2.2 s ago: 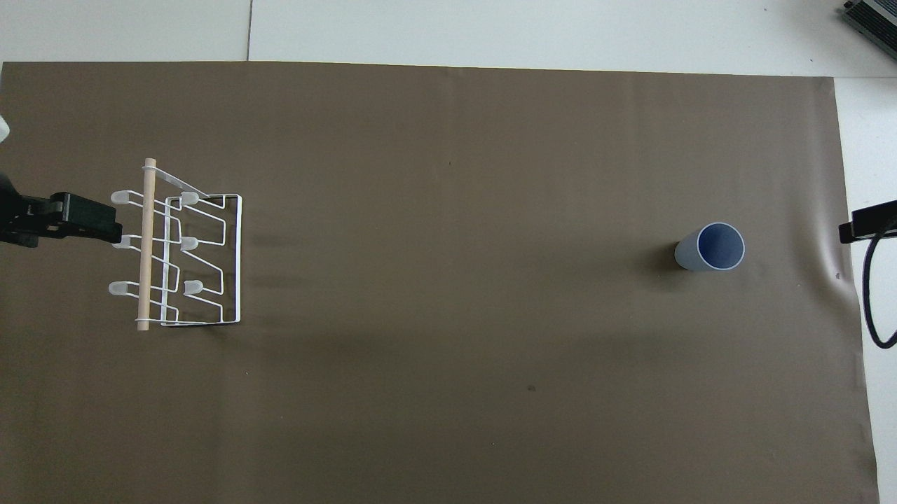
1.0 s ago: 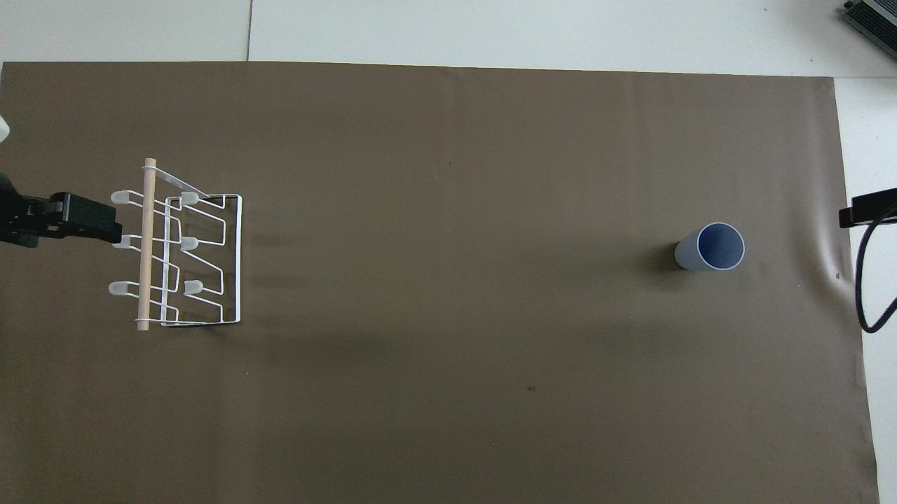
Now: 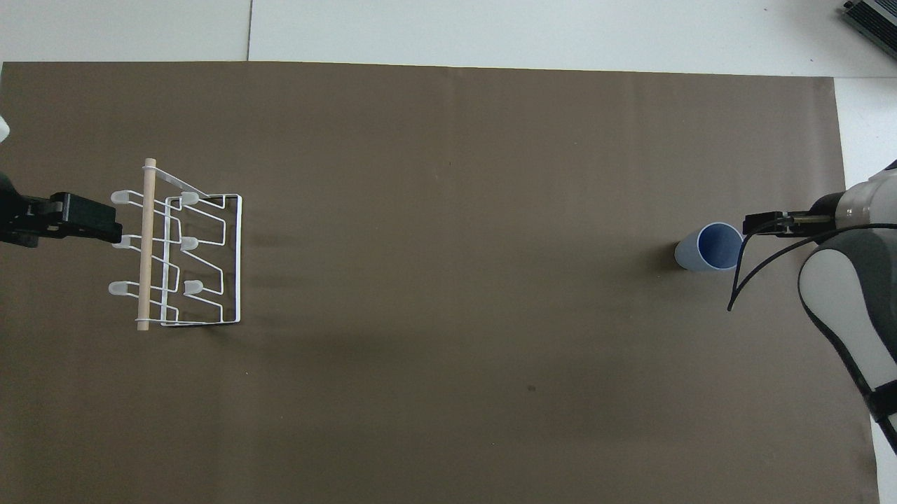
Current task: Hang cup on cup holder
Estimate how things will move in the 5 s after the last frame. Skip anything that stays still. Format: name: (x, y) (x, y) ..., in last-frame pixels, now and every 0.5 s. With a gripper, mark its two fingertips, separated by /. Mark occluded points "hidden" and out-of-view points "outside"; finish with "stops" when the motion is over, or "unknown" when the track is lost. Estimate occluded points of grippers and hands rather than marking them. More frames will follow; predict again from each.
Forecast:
blue plastic cup: (709, 248) (709, 248) (709, 248) (709, 248) (709, 248) (710, 248) (712, 248) (703, 245) (671, 239) (625, 237) (599, 232)
robot's left gripper: (111, 232)/(30, 237) (111, 232)/(30, 237) (111, 232)/(30, 237) (111, 232)/(30, 237) (111, 232)/(30, 237) (111, 232)/(30, 237) (111, 232)/(30, 237) (111, 232)/(30, 237) (96, 231)/(15, 238) (102, 220)/(34, 250) (147, 198)/(107, 255)
robot's right gripper: (801, 230)/(744, 228) (783, 227)/(728, 225) (769, 238)/(717, 237) (759, 253)/(708, 252) (758, 251)/(708, 250) (742, 251)/(716, 250) (728, 250)/(726, 250) (726, 251)/(723, 251) (688, 244)/(685, 243) (638, 244)/(636, 244) (608, 239)/(607, 238)

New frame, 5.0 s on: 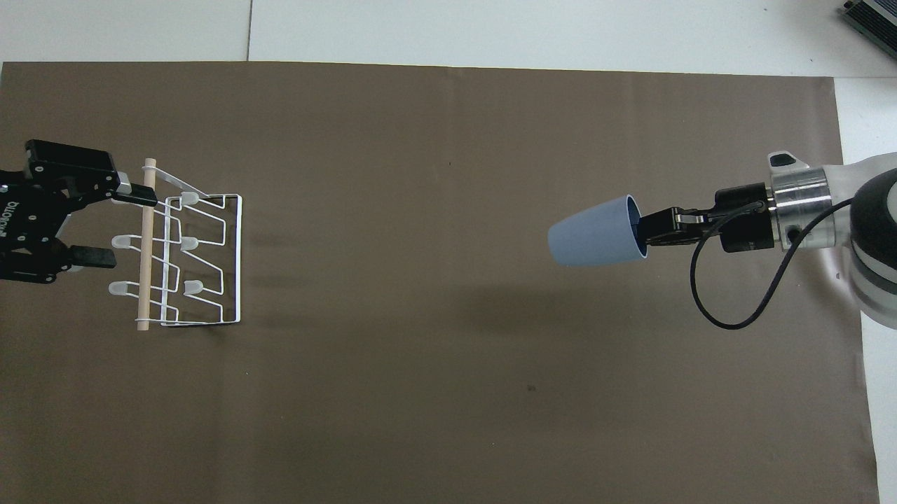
blue plastic cup: (598, 232) (574, 208) (499, 189) (424, 193) (394, 191) stops
robot's left gripper: (148, 198)/(108, 255) (194, 181)/(194, 261) (245, 156)/(263, 237) (320, 166)/(335, 245) (341, 163)/(360, 240) (350, 157)/(373, 234) (357, 157)/(380, 232) (361, 151)/(384, 228) (362, 152)/(384, 224) (367, 155)/(385, 215) (368, 154)/(386, 214)
robot's right gripper: (608, 239)/(607, 238) (594, 220)/(594, 220) (507, 195)/(506, 194) (441, 207)/(439, 206) (413, 209)/(411, 207) stops

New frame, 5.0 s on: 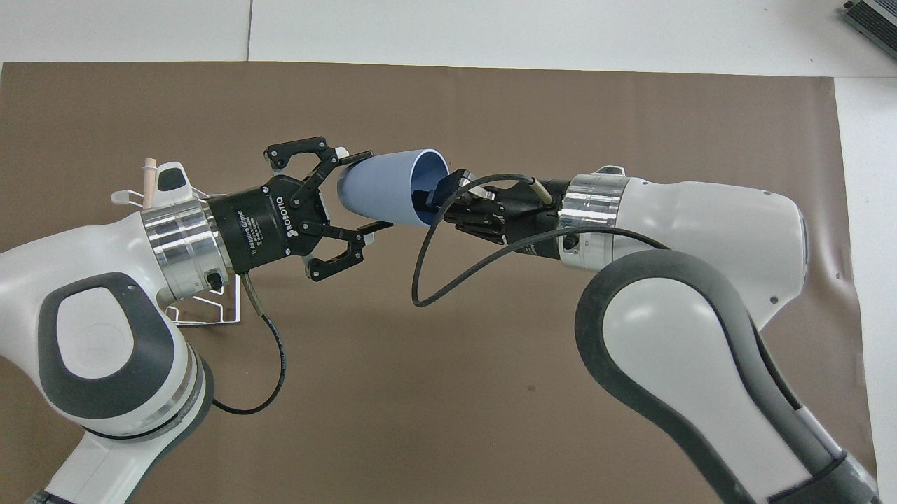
blue plastic cup: (394, 188) (395, 188) (395, 187) (390, 182) (345, 179) (279, 188) (245, 180) (214, 178) (188, 172) (167, 164) (182, 169)
robot's left gripper: (368, 154)/(386, 214) (371, 155)/(390, 216) (371, 155)/(389, 215) (363, 151)/(382, 211) (318, 146)/(333, 203) (260, 148)/(261, 203) (224, 133)/(208, 185) (213, 136)/(181, 180) (162, 139)/(123, 176) (167, 131)/(124, 161) (184, 140)/(142, 166)
robot's right gripper: (414, 203)/(413, 201) (421, 211)/(405, 193) (439, 221)/(404, 180) (479, 196)/(443, 159) (594, 154)/(541, 146) (718, 150)/(644, 169) outside/(817, 193) outside/(822, 242) (890, 244)/(810, 244) stops

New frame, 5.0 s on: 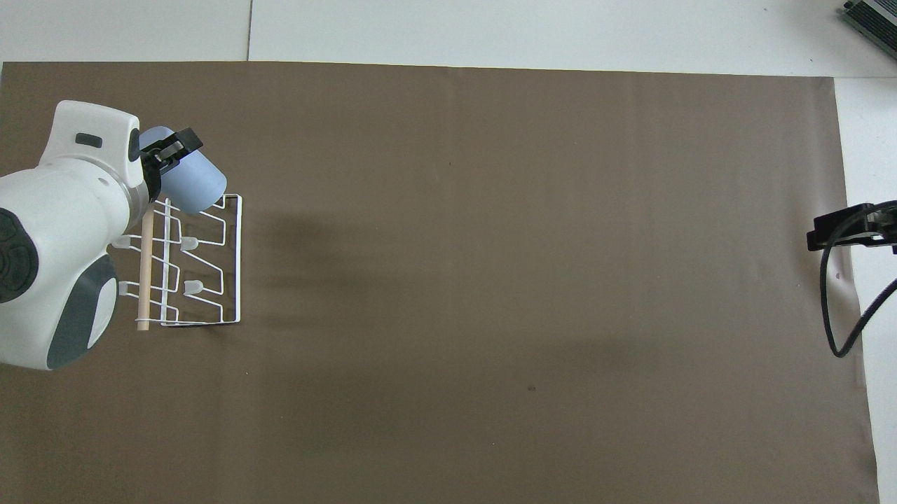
blue plastic cup: (182, 169) (183, 179) (186, 186) (194, 197) (206, 207) stops
robot's left gripper: (184, 140)/(142, 166) (185, 150)/(142, 174) (187, 160)/(143, 183) (189, 165)/(146, 187) (192, 159)/(137, 187) (176, 148)/(118, 176) (161, 156)/(94, 177) (142, 186)/(65, 201) (95, 221)/(14, 228) (100, 235)/(18, 236) (89, 233)/(5, 234)

